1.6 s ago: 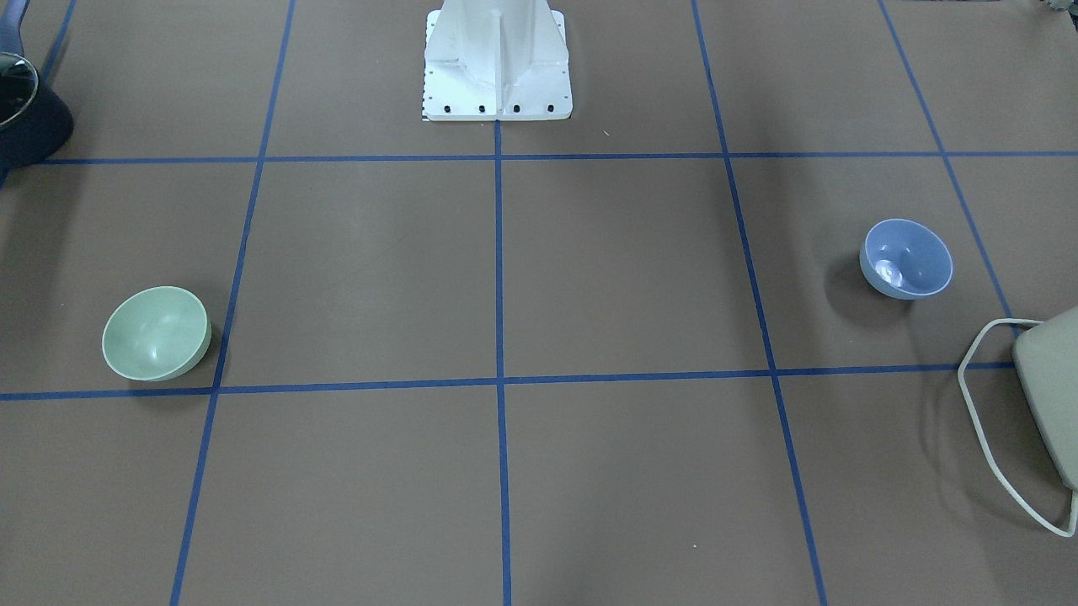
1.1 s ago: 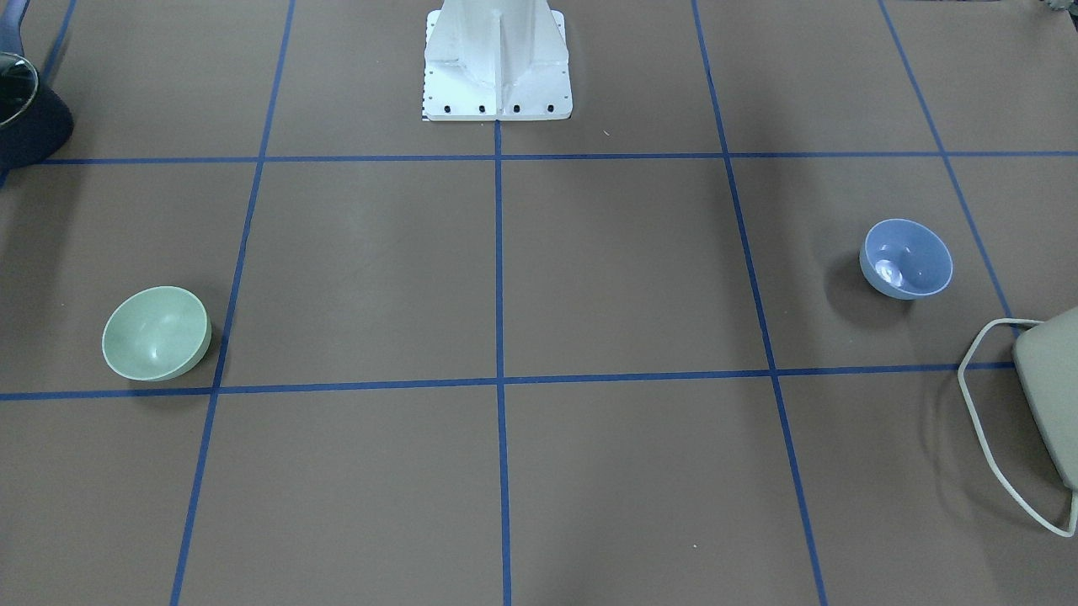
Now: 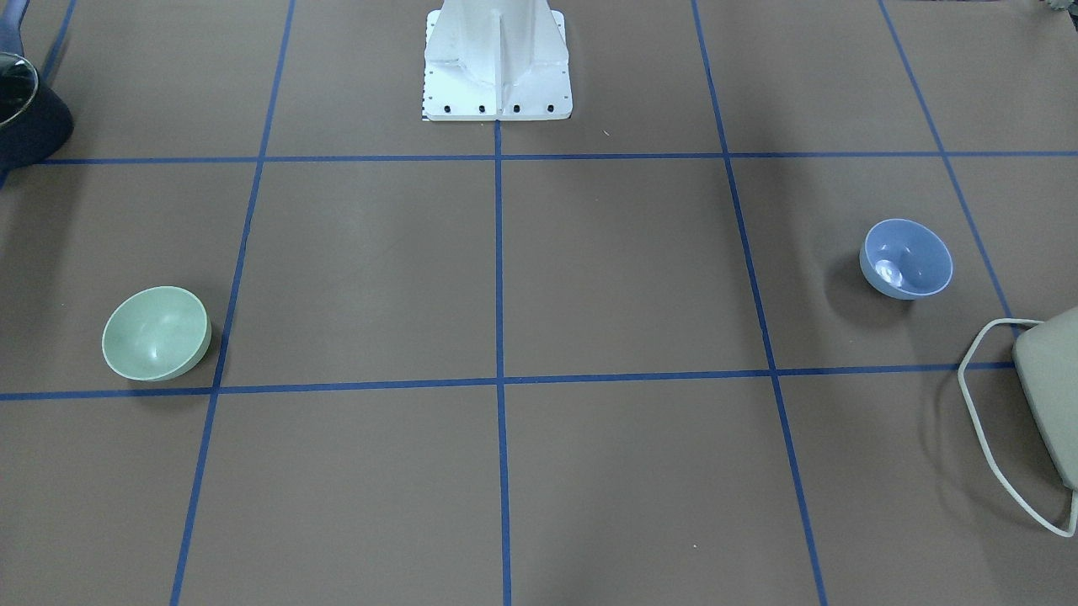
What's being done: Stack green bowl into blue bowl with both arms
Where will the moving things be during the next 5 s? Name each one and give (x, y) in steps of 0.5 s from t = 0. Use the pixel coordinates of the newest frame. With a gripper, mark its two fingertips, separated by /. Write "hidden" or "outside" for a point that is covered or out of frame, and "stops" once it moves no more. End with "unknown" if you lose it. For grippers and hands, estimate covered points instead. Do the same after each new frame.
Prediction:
blue bowl: (906, 259) (906, 259) (906, 259) (906, 259) (891, 260) (871, 261) (850, 262) (709, 267) (590, 270) (551, 268) (512, 266)
robot's left gripper: outside outside/(1059, 227) (1033, 255)/(977, 252) (991, 267)/(941, 263) (957, 271)/(939, 269) (941, 269)/(939, 268) (904, 265)/(901, 264) (777, 280)/(775, 279) (594, 268)/(591, 268) (544, 263)/(542, 263) (538, 259)/(536, 259)

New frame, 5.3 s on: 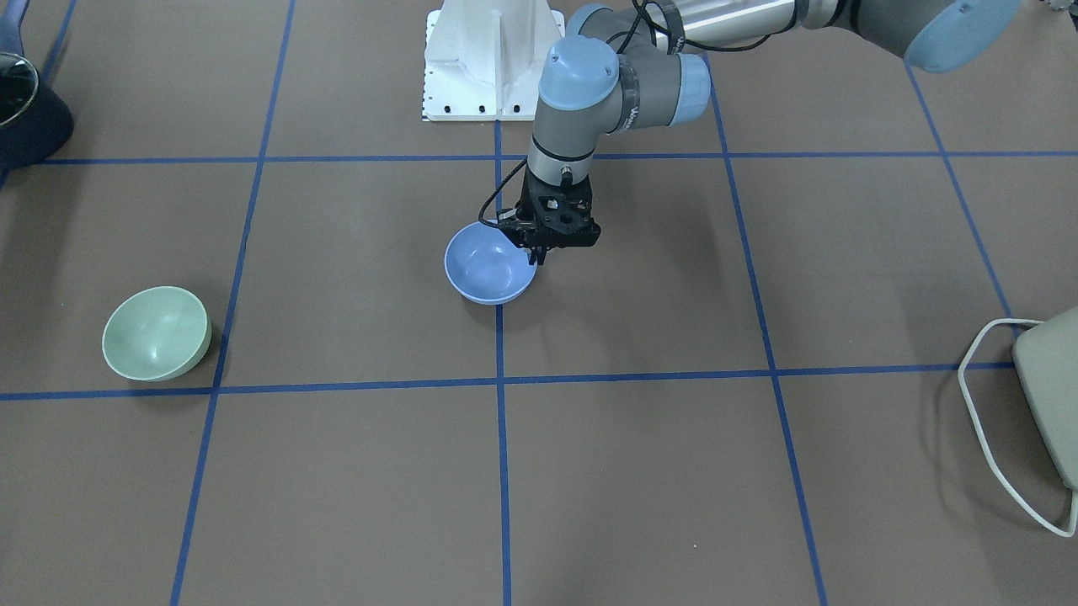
green bowl: (157, 333) (157, 333) (157, 333) (157, 333) (157, 333) (157, 333) (157, 333) (157, 333) (177, 332) (205, 329) (327, 291)
robot's left gripper: (539, 259)/(535, 259) (556, 247)/(511, 245) (662, 236)/(598, 231) (886, 249)/(814, 240) outside outside outside outside outside outside outside
robot's right gripper: outside outside outside outside (30, 250)/outside (100, 300)/(32, 308) (126, 323)/(73, 332) (130, 323)/(92, 330) (116, 328)/(113, 328) (158, 337)/(155, 338) (289, 300)/(287, 300)

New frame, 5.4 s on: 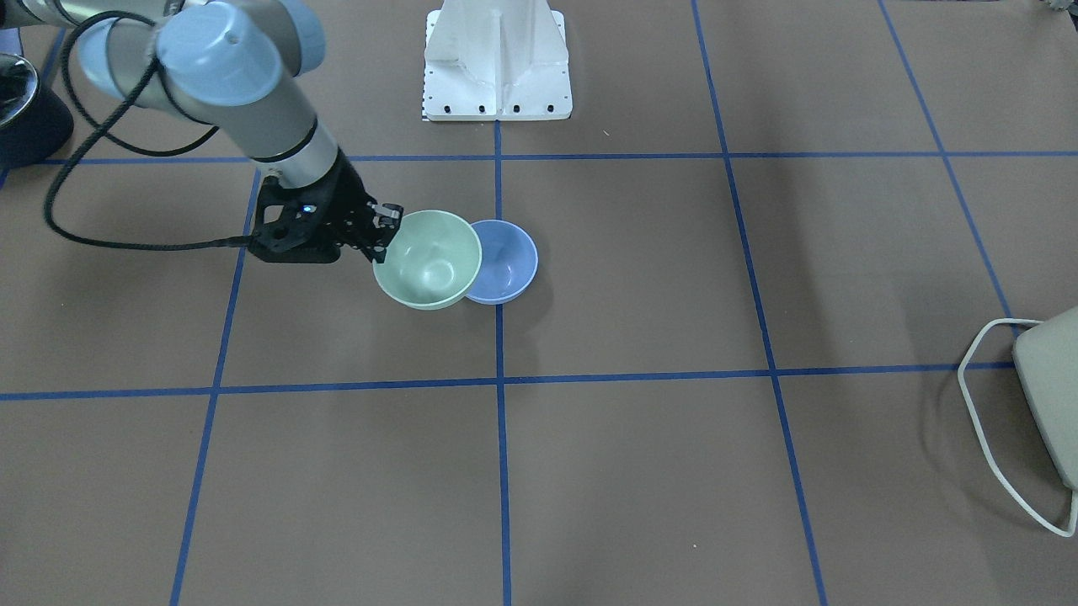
green bowl: (428, 259) (465, 246) (489, 243) (490, 253) stops
robot's right gripper: (380, 257)/(378, 257) (441, 226)/(439, 226) (445, 237)/(442, 237) (445, 246)/(443, 246) (446, 248)/(444, 248) (445, 249)/(443, 249) (447, 249)/(443, 249) (454, 250)/(441, 249) (431, 273)/(375, 269) (264, 331)/(187, 333) (28, 337)/outside

